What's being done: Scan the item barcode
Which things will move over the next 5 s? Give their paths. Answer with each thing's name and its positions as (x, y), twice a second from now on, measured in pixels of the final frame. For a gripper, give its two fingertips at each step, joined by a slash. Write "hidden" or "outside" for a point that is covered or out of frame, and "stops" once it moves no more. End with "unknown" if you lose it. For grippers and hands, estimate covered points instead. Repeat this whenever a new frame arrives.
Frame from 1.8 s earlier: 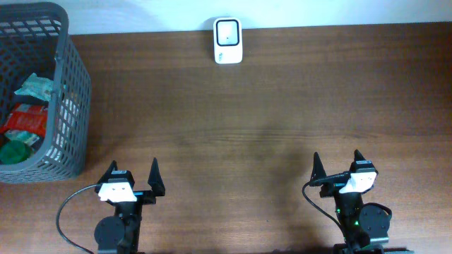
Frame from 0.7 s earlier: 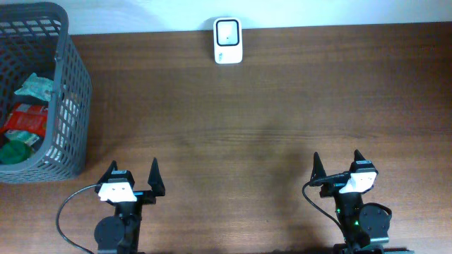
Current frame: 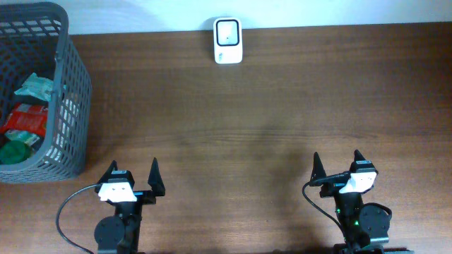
white tube with gold cap: (66, 119) (66, 119) (66, 119) (66, 119) (66, 119) (66, 119) (66, 119) (66, 119) (66, 119) (66, 119) (57, 110)
robot's left gripper: (114, 163)/(151, 160) (114, 163)/(151, 160) (114, 163)/(151, 160) (114, 163)/(151, 160) (118, 160)/(155, 159) (37, 118)/(108, 121) outside/(39, 3) outside/(22, 69) (31, 115)/(59, 104) (55, 132)/(74, 126) (59, 117)/(61, 117)

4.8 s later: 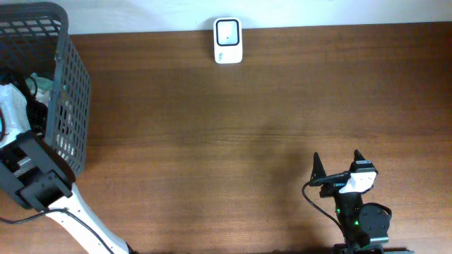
white tube with gold cap: (66, 119) (37, 92) (30, 89) (59, 113) (73, 114) (73, 114) (72, 114) (55, 109) (38, 104) (50, 110) (67, 117)
red Hacks packet: hidden hidden hidden (34, 124) (37, 121) (39, 121) (39, 121) (41, 121) (43, 120) (42, 118) (39, 115)
teal packet: (37, 87) (40, 85) (42, 83) (44, 82) (47, 80) (47, 80) (47, 80) (47, 80) (47, 80) (46, 78) (45, 76)
small green-and-white pack: hidden hidden (22, 138) hidden hidden hidden hidden hidden (15, 147) stops
robot's left gripper: (67, 134)/(67, 134) (27, 34)/(28, 34) (39, 104)/(41, 103) (47, 116)/(52, 113) (39, 97)/(39, 97) (39, 113)/(51, 104) (70, 122)/(80, 116) (32, 75)/(33, 75) (27, 98)/(27, 97) (39, 101)/(40, 100) (37, 99)/(45, 94)

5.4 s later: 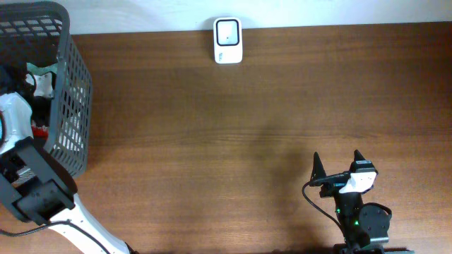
white tube with gold cap: (71, 119) (57, 109) (43, 100) (48, 60) (192, 60) (242, 108) (232, 109) stops
red Hacks packet: (39, 114) (38, 115) (37, 115) (35, 116) (35, 116) (35, 116) (35, 116) (35, 116) (41, 114) (51, 110) (70, 100)
robot's left gripper: (66, 115)/(81, 109) (56, 132)/(81, 126) (47, 107)/(51, 106) (7, 26)/(10, 23) (207, 63)/(211, 63) (238, 112)/(253, 111) (140, 6)/outside outside/(12, 74) (25, 122)/(51, 118) (50, 125)/(59, 124) (63, 94)/(63, 94)

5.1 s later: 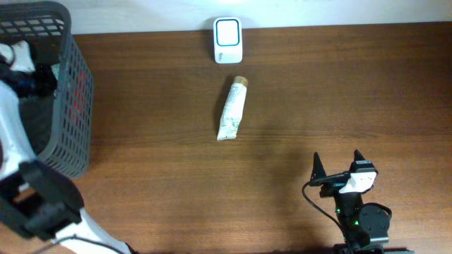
white tube with gold cap: (232, 109) (232, 109) (232, 109) (232, 109) (232, 109) (232, 109) (232, 109) (232, 109) (261, 115) stops
red Hacks packet: (72, 99) (75, 109) (75, 109) (75, 112) (66, 114) (101, 87) (155, 50) (206, 102) (239, 114) (237, 120) (237, 121)
teal packet: (44, 75) (44, 78) (44, 78) (44, 78) (45, 82) (44, 86) (42, 89) stops
robot's left gripper: (55, 81)/(55, 81) outside/(32, 54) (30, 97)/(57, 85) (65, 110)/(87, 106) (65, 113)/(66, 113) (20, 56)/(22, 55) (151, 41)/(153, 41) (202, 102)/(203, 102) (232, 102)/(256, 102) (93, 42)/(131, 23) outside/(28, 81)

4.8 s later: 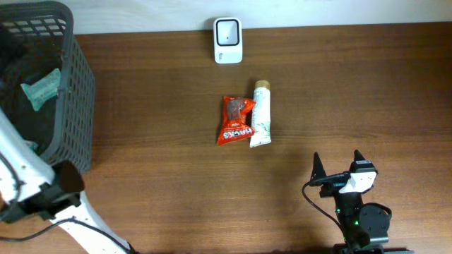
teal packet: (42, 89) hidden hidden (51, 85) (54, 81) hidden (33, 72) (7, 59) (138, 56) (200, 107) (208, 120)
robot's left gripper: outside/(17, 51) (15, 86)/(51, 77) (31, 84)/(57, 93) (47, 103)/(47, 103) (30, 84)/(62, 93) (61, 102)/(61, 102) (38, 103)/(38, 103) (7, 78)/(7, 78) (151, 68)/(151, 68) (211, 129)/(211, 129) (210, 121)/(233, 114)

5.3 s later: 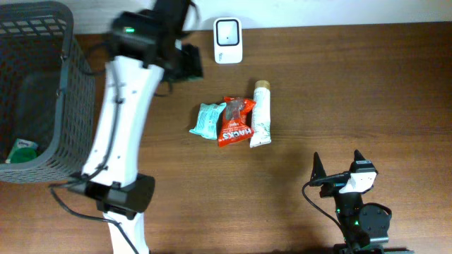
small green-and-white pack: (22, 150) (22, 150) (22, 150) (22, 150) hidden hidden (31, 140) hidden hidden hidden (13, 30)
robot's left gripper: (167, 81)/(199, 75) outside/(24, 61) outside/(8, 85) (8, 128)/(43, 128) (13, 155)/(42, 159) (30, 153)/(30, 153) (25, 105)/(25, 105) (14, 137)/(43, 142) (27, 143)/(34, 145) (11, 96)/(11, 96) (99, 20)/(99, 20)

